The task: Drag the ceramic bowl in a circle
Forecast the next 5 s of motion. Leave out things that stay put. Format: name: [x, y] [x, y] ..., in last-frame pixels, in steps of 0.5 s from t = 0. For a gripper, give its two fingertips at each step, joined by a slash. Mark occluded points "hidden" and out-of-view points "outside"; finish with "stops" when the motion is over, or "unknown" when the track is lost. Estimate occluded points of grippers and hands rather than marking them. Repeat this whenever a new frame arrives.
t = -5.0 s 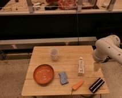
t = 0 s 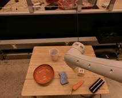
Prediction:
robot's right gripper: [75, 73]/[64, 63] [73, 73]/[61, 63] [70, 73]/[58, 65] [68, 73]/[55, 66] [67, 72]/[53, 67] [66, 72]/[52, 68] [64, 72]/[50, 70] [61, 72]/[48, 72] [60, 73]/[46, 73] [59, 73]/[46, 74] [57, 73]/[45, 75]

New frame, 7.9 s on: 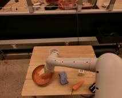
red-brown ceramic bowl: [42, 75] [42, 75] [42, 76] [40, 76] stops
robot's right gripper: [52, 74]/[40, 78] [52, 74]/[40, 78] [52, 74]/[40, 78] [51, 74]/[46, 75] [51, 74]/[50, 74] [51, 73]/[47, 74] [54, 71]/[43, 74] [55, 71]/[43, 75] [55, 73]/[45, 77] [53, 74]/[47, 76] [53, 74]/[46, 76]

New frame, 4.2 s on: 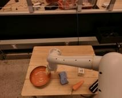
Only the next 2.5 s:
red-brown ceramic bowl: [40, 76] [40, 76] [40, 76] [39, 76] [42, 73] [45, 71]
robot's right gripper: [54, 74]/[46, 76] [53, 74]/[46, 76] [52, 74]/[47, 76] [49, 74]/[48, 74] [48, 70]/[48, 70] [56, 71]/[55, 71]

